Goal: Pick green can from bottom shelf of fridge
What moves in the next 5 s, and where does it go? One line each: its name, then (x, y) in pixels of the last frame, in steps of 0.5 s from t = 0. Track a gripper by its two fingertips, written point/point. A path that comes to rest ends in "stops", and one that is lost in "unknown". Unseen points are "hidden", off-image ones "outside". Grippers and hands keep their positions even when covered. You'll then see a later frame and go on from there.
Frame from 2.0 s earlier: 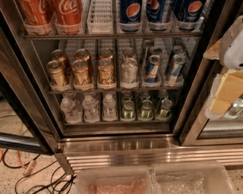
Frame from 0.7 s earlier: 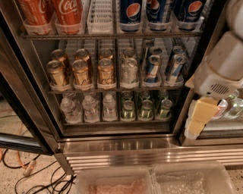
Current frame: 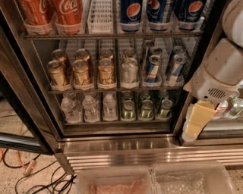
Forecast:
robot gripper: (187, 140)/(184, 88) (160, 151)/(162, 107) (143, 158)/(155, 120) (138, 161)/(160, 130) (142, 159)/(169, 132) (141, 156)/(169, 133) (132, 153)/(161, 132) (126, 147)/(159, 129) (125, 142)/(162, 129) (130, 135)/(169, 129) (130, 132)/(169, 129)

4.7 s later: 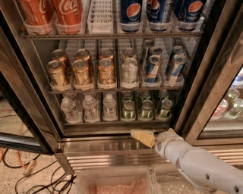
robot gripper: (131, 133)/(171, 129) (129, 132)/(168, 129) (128, 129)/(167, 128) (128, 126)/(166, 126) (131, 123)/(170, 125) (132, 123)/(171, 125) (131, 123)/(169, 127) (132, 125)/(168, 131) (133, 127)/(169, 134) (133, 127)/(169, 134) (133, 129)/(169, 135)

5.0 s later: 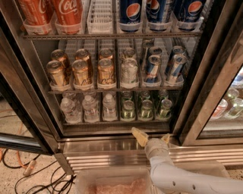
robot gripper: (133, 129)/(169, 135) (132, 128)/(168, 134) (131, 127)/(167, 133) (131, 126)/(167, 133) (137, 125)/(164, 130) (139, 125)/(163, 130) (142, 124)/(159, 127) (144, 122)/(155, 123) (142, 121)/(153, 122) (145, 120)/(157, 121) (148, 119)/(162, 120)

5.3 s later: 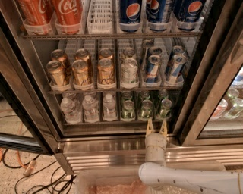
robot gripper: (150, 119)/(165, 120) (152, 116)/(167, 118) (155, 113)/(169, 116) (156, 111)/(171, 114) (157, 109)/(172, 112) (157, 108)/(172, 111) (157, 106)/(173, 110) (157, 106)/(173, 110) (157, 106)/(172, 110) (157, 106)/(173, 110) (158, 104)/(174, 108)

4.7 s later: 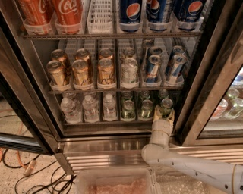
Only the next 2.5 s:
green soda can: (165, 108) (166, 106) (166, 108) (166, 113) (166, 117) (164, 118)
robot gripper: (158, 105)/(173, 109) (158, 103)/(174, 107) (157, 106)/(174, 110) (156, 111)/(175, 116) (155, 115)/(174, 119) (153, 117)/(172, 121)

